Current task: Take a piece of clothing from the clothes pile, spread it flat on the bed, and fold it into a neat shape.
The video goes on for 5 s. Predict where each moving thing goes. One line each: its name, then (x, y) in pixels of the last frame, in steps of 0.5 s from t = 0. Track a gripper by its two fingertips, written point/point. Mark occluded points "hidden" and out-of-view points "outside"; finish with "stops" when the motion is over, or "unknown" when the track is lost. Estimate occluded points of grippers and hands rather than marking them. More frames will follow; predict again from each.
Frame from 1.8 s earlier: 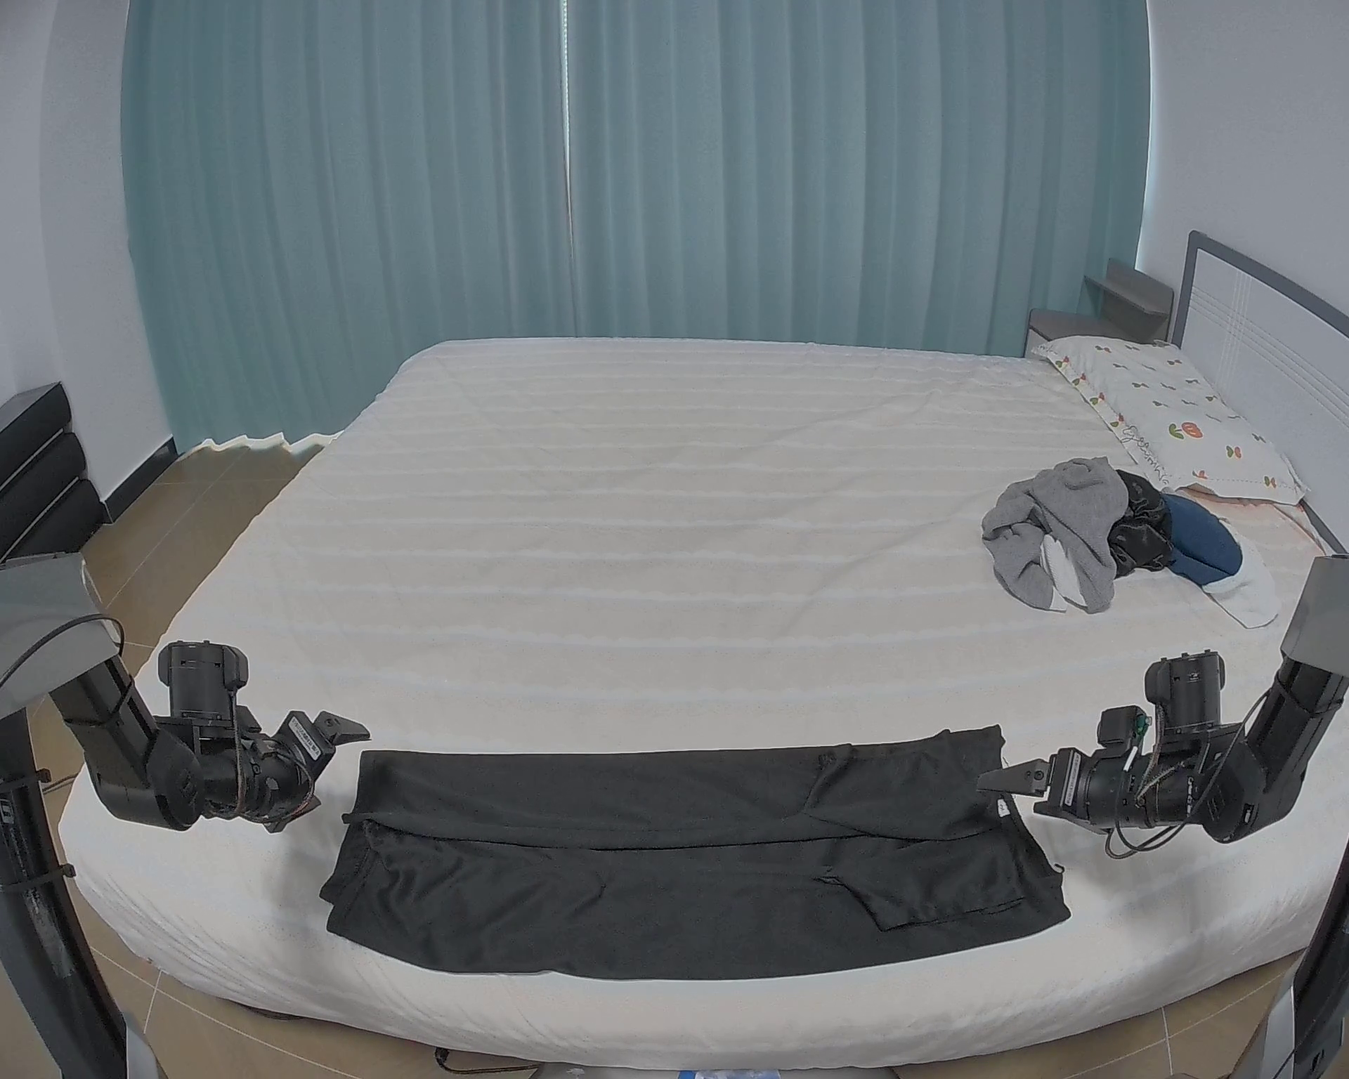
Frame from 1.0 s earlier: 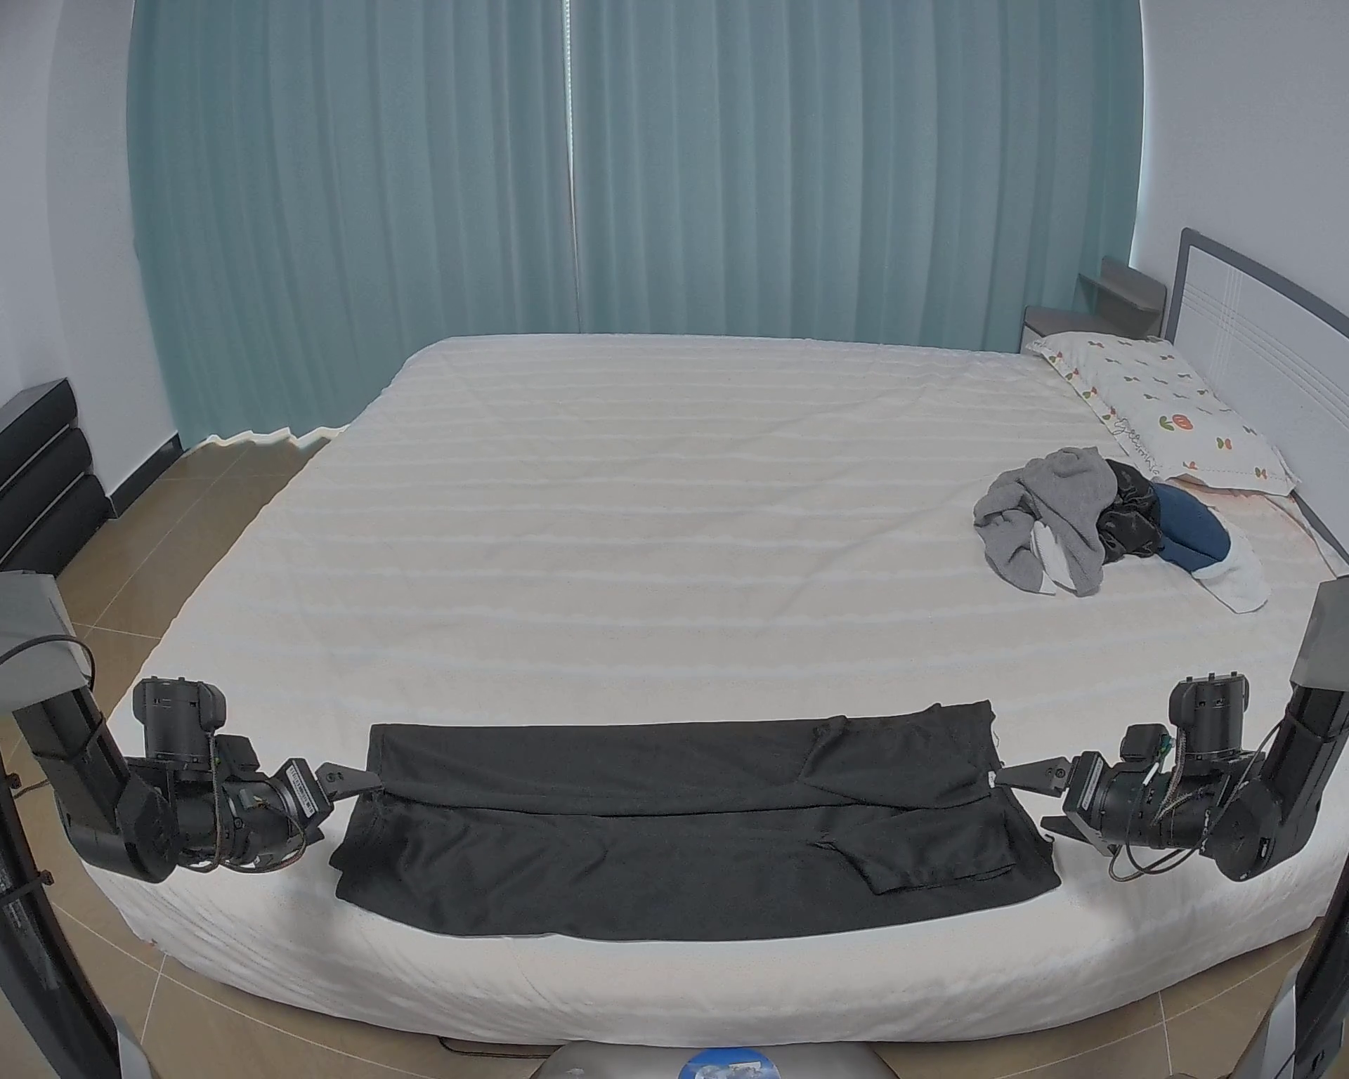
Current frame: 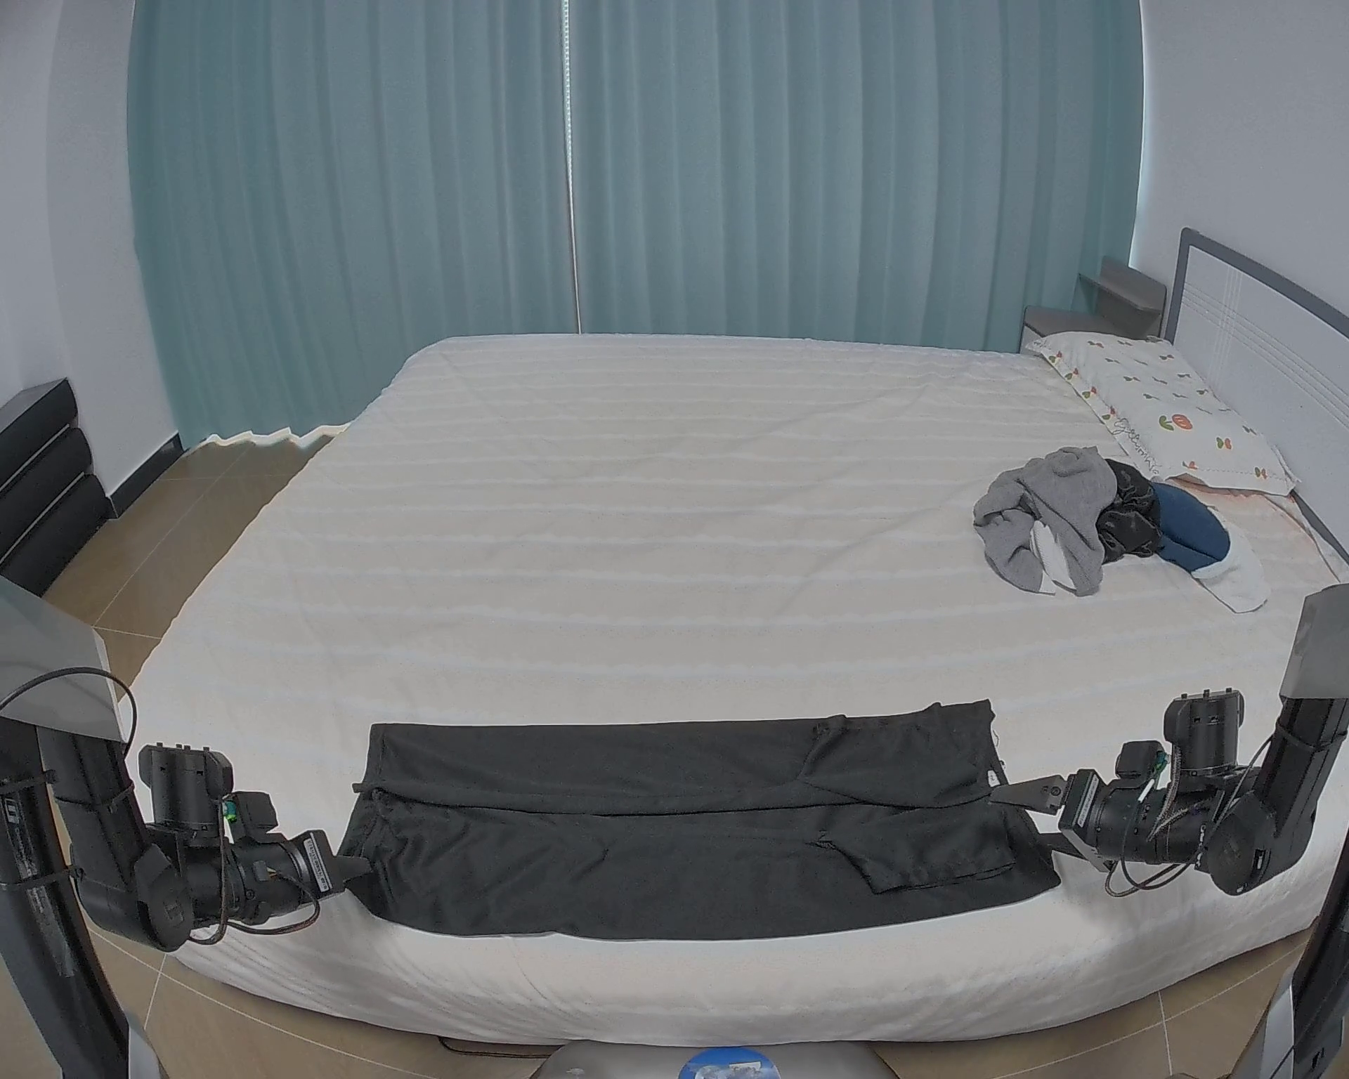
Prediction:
robot's left gripper: (363, 867)/(366, 865) (350, 888)/(354, 886) (345, 891)/(349, 890) (299, 875)/(361, 843) (329, 806)/(387, 763) (358, 817)/(417, 778) (370, 813)/(374, 810) (354, 797)/(358, 795) (354, 800)/(362, 793) (333, 827)/(386, 779) (334, 827)/(384, 775)
robot's right gripper: (998, 786)/(1043, 829) (1001, 783)/(1045, 826) (1001, 784)/(1045, 827) (1001, 785)/(1045, 827) (999, 786)/(1043, 828) (997, 788)/(1041, 830) (999, 787)/(1043, 829) (998, 788)/(1043, 830) (994, 782)/(1039, 825) (957, 774)/(1003, 835) (919, 790)/(968, 856)

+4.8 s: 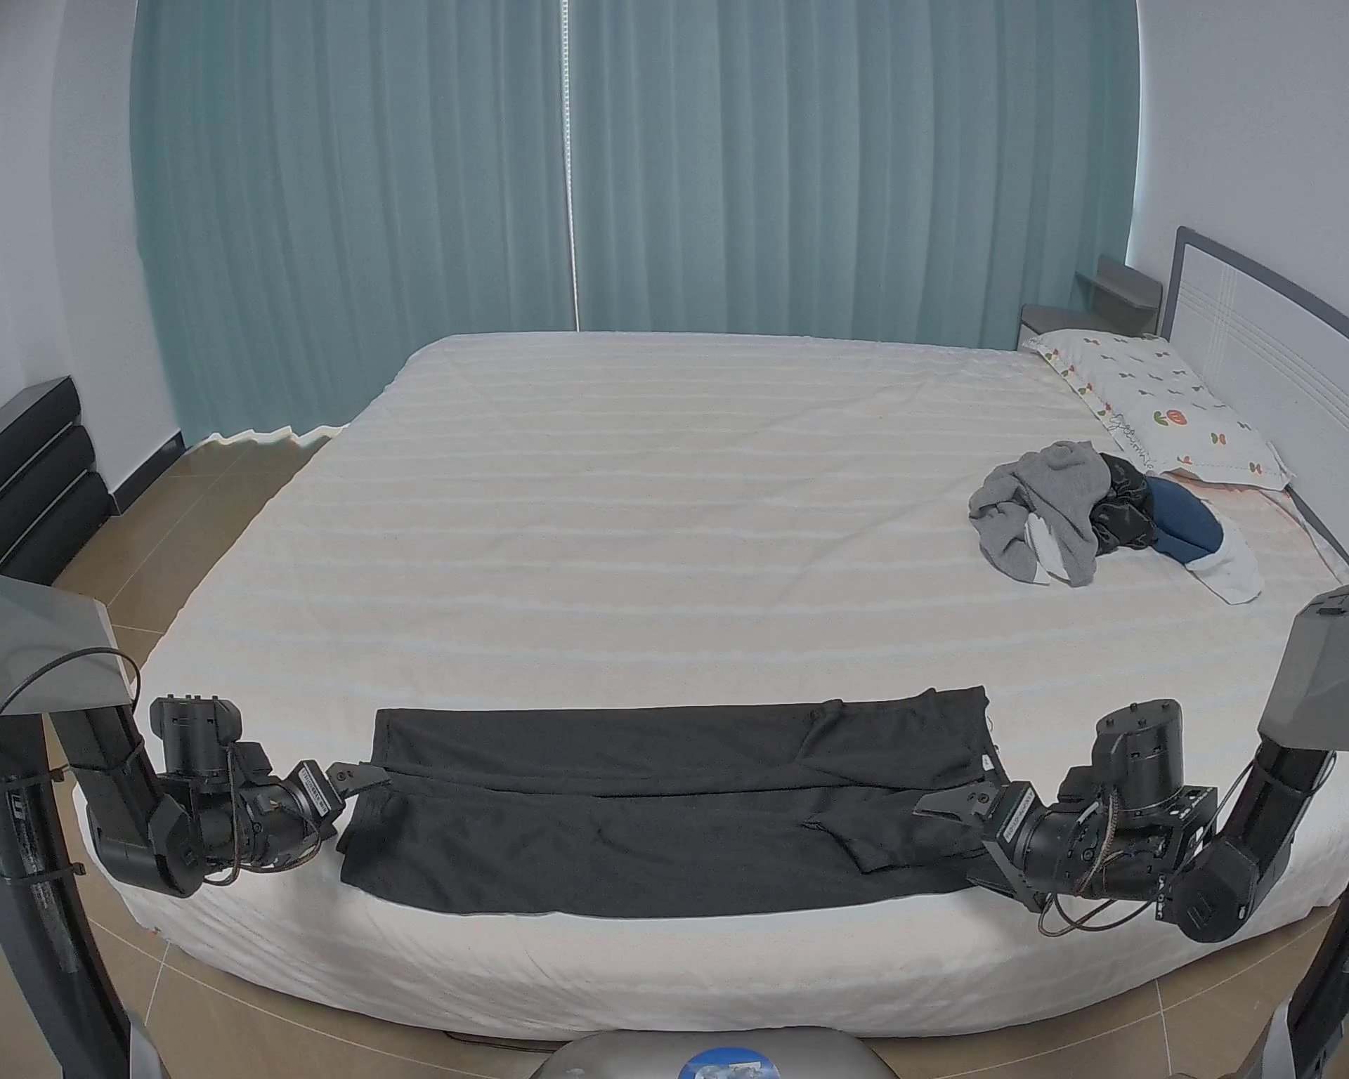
robot's left gripper: (334, 828)/(385, 778) (335, 826)/(384, 774) (335, 825)/(384, 772) (335, 825)/(384, 773) (335, 825)/(384, 773) (335, 825)/(384, 773) (335, 825)/(384, 773) (335, 825)/(384, 773) (335, 825)/(384, 773) (326, 798)/(372, 743) (327, 792)/(373, 737)
robot's right gripper: (924, 794)/(972, 861) (917, 777)/(966, 843) (915, 776)/(963, 841) (924, 757)/(969, 824) (918, 777)/(965, 840) (943, 804)/(949, 812) (950, 792)/(953, 796) (959, 800)/(962, 805) (942, 781)/(992, 845) (988, 726)/(1027, 798) (991, 726)/(1028, 798)

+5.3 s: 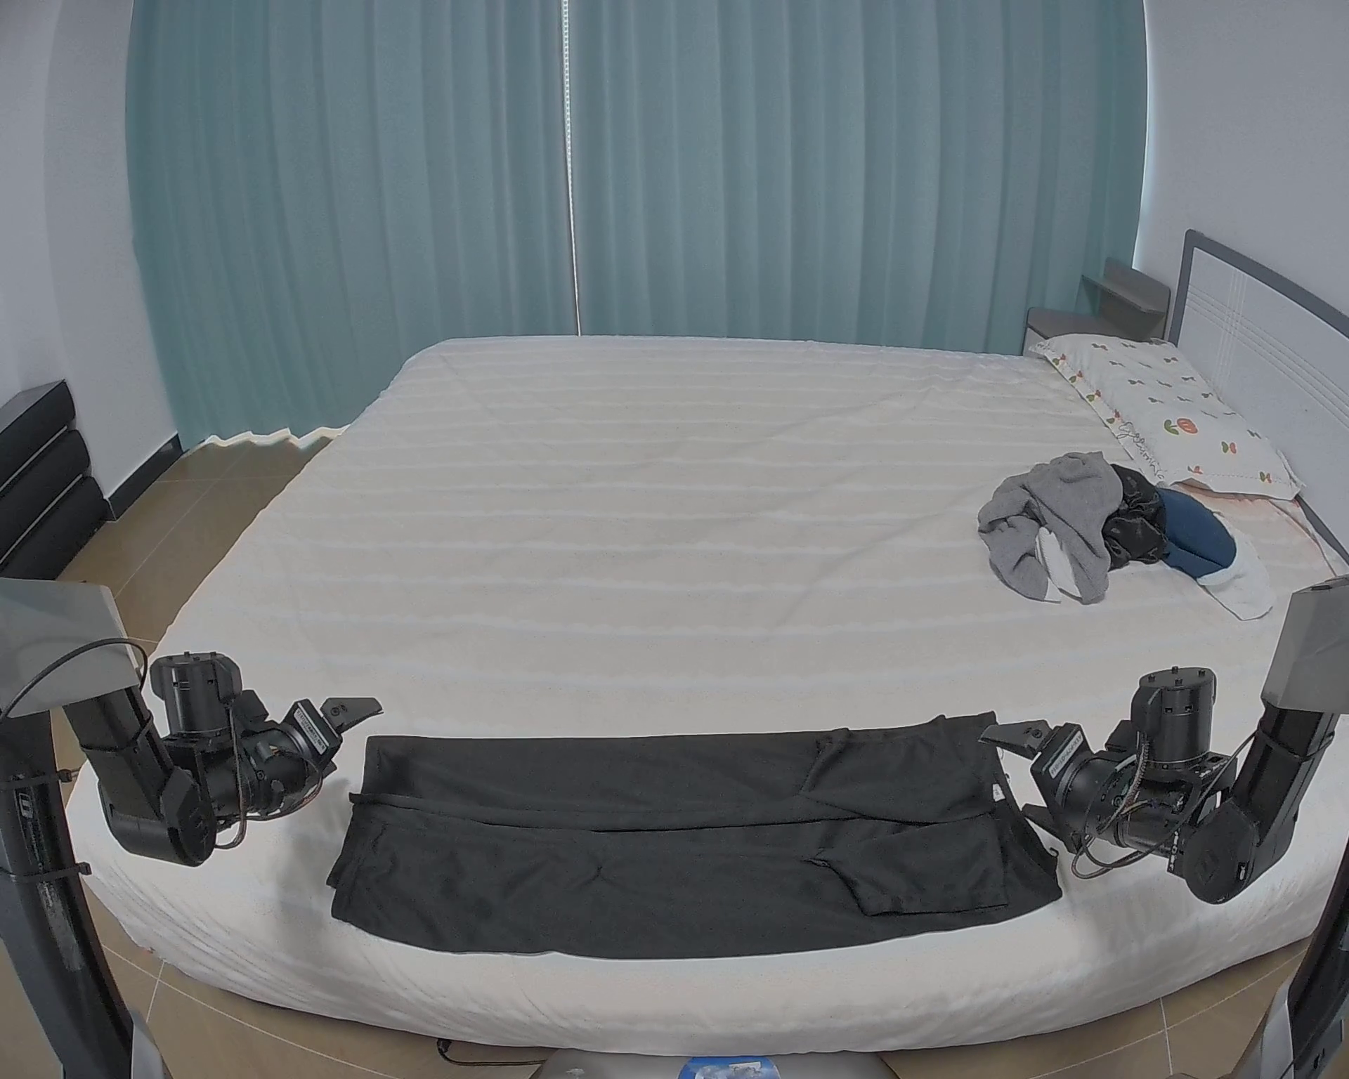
black garment: (696, 841) (696, 841) (696, 840) (696, 839) (696, 839) (696, 839) (696, 839) (696, 839) (696, 839) (694, 820) (690, 805)
robot's left gripper: (337, 761)/(381, 704) (361, 745)/(407, 691) (381, 738)/(394, 726) (367, 729)/(370, 726) (346, 742)/(385, 701) (350, 764)/(406, 725) (350, 796)/(417, 775) (375, 803)/(417, 793) (392, 799)/(398, 797) (392, 781)/(398, 779) (393, 764)/(398, 762)

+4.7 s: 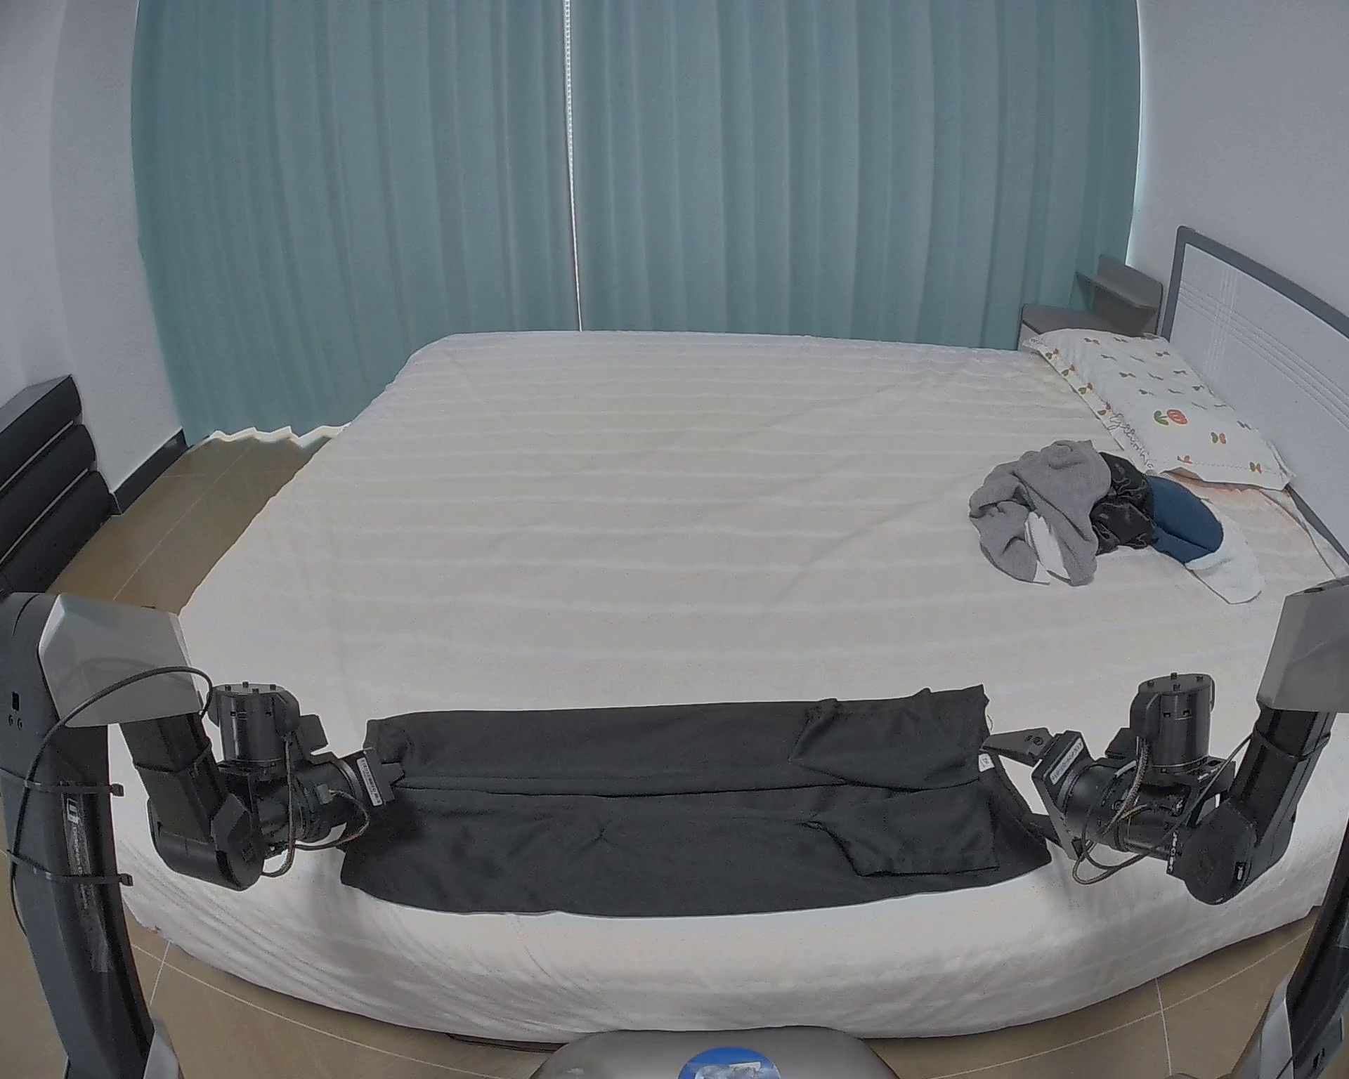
black garment: (694, 807) (688, 804) (673, 801) (626, 801) (573, 801) (539, 806) (520, 816) (516, 818) (538, 816) (618, 817) (710, 818)
robot's left gripper: (392, 769)/(397, 767) (397, 758)/(402, 755) (400, 743)/(406, 741) (437, 741)/(443, 737) (499, 716)/(505, 711) (565, 709)/(573, 705) (573, 752)/(652, 703) (527, 731)/(604, 658) (446, 752)/(496, 665) (419, 786)/(461, 702) (420, 800)/(462, 717)
robot's right gripper: (992, 735)/(1028, 807) (992, 734)/(1029, 805) (994, 730)/(1030, 803) (995, 730)/(1030, 802) (994, 730)/(1030, 803) (993, 731)/(1030, 803) (991, 734)/(1028, 806) (973, 741)/(1014, 810) (875, 752)/(943, 807) (772, 773)/(869, 797) (777, 809)/(882, 809)

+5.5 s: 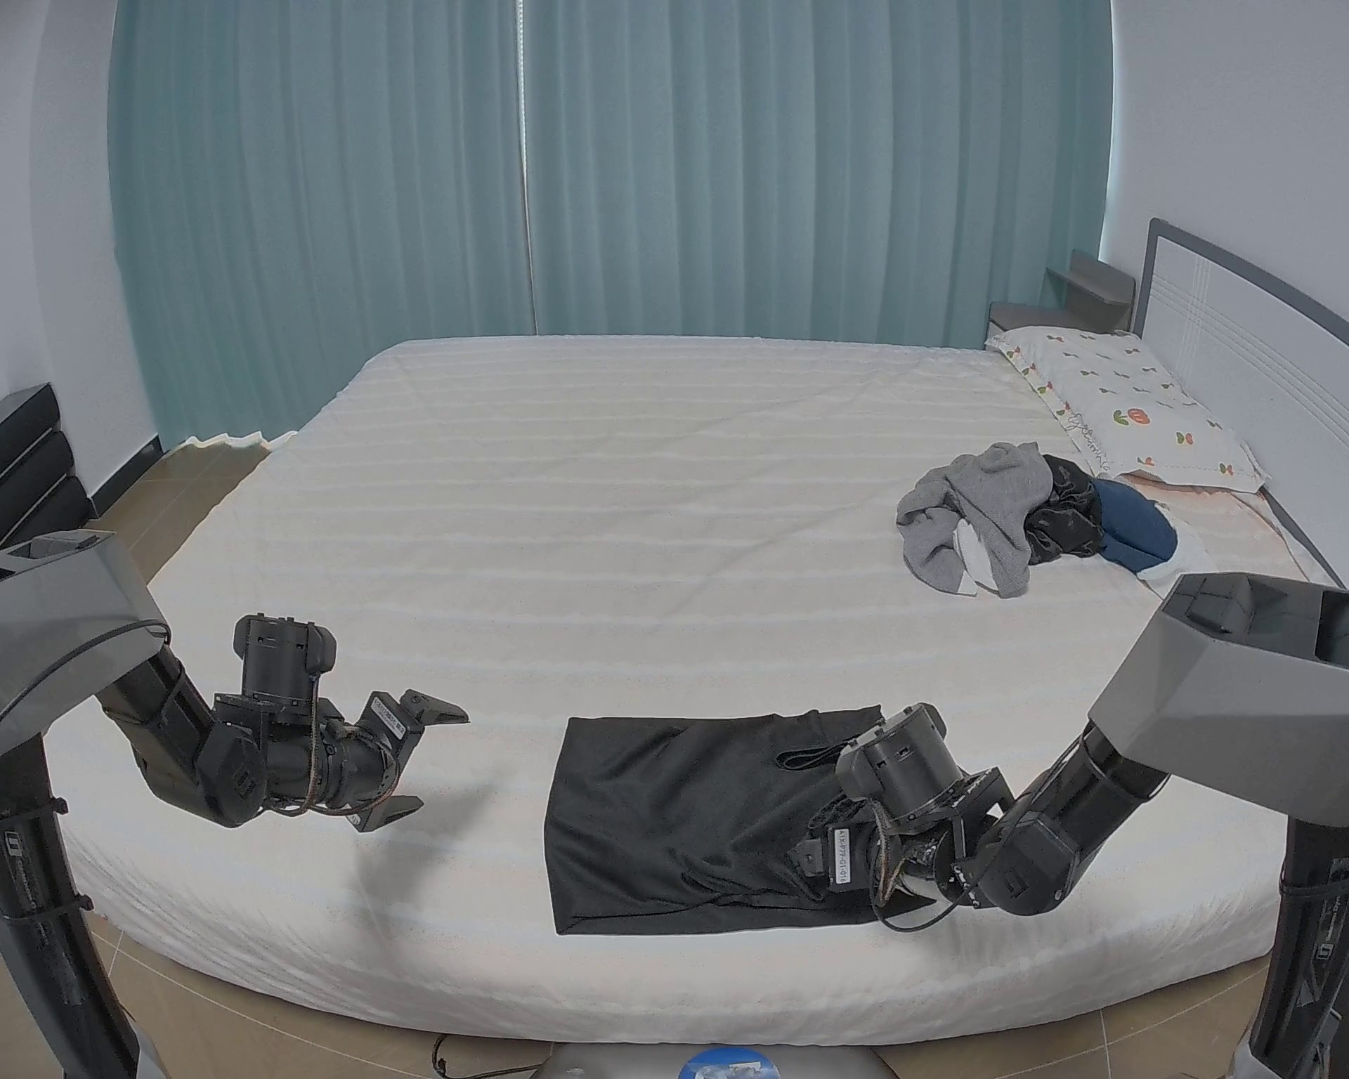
black garment: (725, 824) (727, 824) (729, 833) (731, 843) stops
robot's left gripper: (420, 801)/(463, 719) (420, 801)/(463, 719) (419, 800)/(462, 718) (417, 800)/(461, 718) (418, 800)/(462, 719) (418, 800)/(462, 718) (419, 797)/(463, 716) (465, 767)/(529, 700) (512, 777)/(581, 718) (522, 779)/(592, 721) (550, 768)/(607, 723)
robot's right gripper: (815, 838)/(917, 826) (912, 849)/(1008, 843) (903, 792)/(993, 802) (755, 744)/(846, 772) (697, 753)/(786, 788) (710, 732)/(794, 769) (813, 689)/(887, 733) (825, 677)/(893, 723) (821, 722)/(854, 732) (884, 718)/(888, 719) (896, 719)/(900, 721)

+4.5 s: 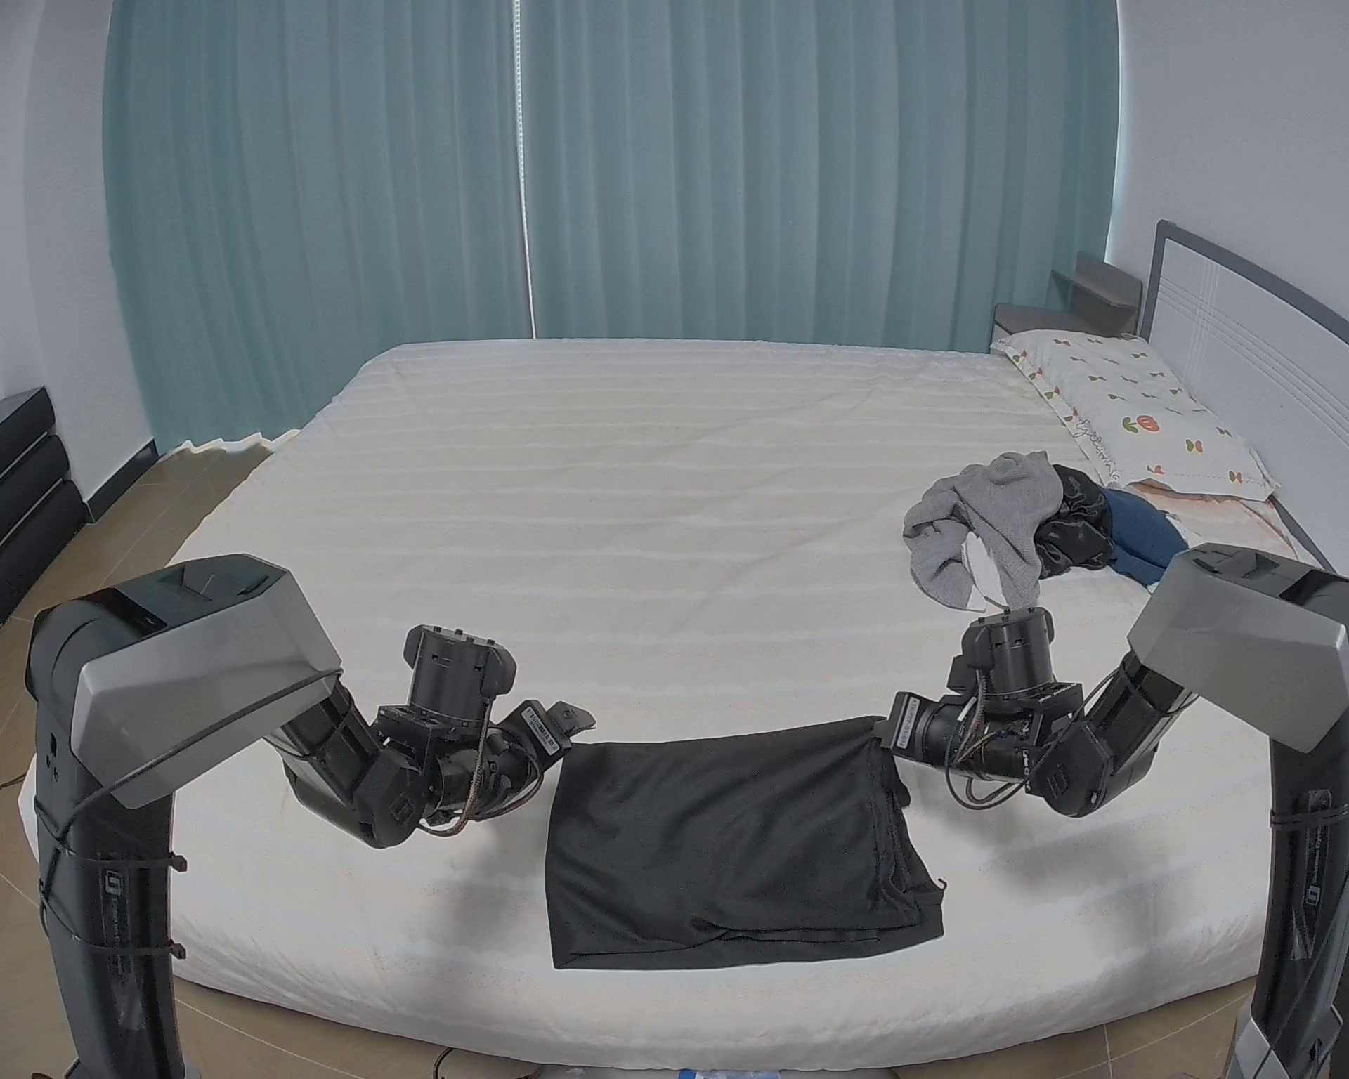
robot's left gripper: (522, 779)/(592, 721) (550, 768)/(607, 723) (561, 743)/(565, 739) (555, 741)/(559, 737) (549, 755)/(553, 752) (535, 768)/(538, 765) stops
robot's right gripper: (884, 718)/(888, 719) (896, 719)/(900, 721) (898, 720)/(902, 721) (886, 718)/(901, 724) (870, 732)/(937, 766) (857, 828)/(922, 846) (848, 873)/(915, 881) (912, 891)/(915, 891) (944, 906)/(948, 905) (902, 867)/(972, 856) (864, 710)/(929, 736)

